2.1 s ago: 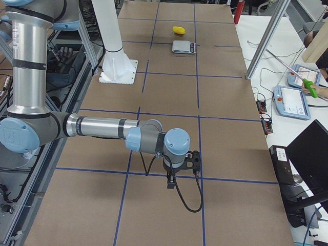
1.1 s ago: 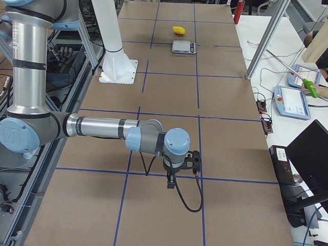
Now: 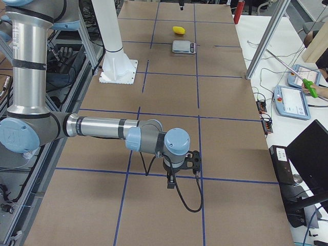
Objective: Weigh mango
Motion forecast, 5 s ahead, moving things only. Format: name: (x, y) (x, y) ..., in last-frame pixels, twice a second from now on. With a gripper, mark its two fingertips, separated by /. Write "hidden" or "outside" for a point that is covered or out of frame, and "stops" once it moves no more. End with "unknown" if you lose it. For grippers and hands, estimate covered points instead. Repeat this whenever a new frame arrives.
yellow mango: (179, 30) (179, 30) (179, 30) (179, 30) (179, 30) (179, 27) (180, 20) (180, 12) (185, 13) (189, 18) (188, 33)
right gripper: (182, 10)/(181, 6) (181, 18)/(180, 13) (181, 25)/(180, 21) (179, 29)/(180, 25) (177, 31)/(179, 27) (177, 29)/(179, 25) (178, 22)/(179, 18) (179, 15)/(180, 11) (185, 17)/(185, 12) (189, 21)/(189, 16) (188, 37)/(188, 31)

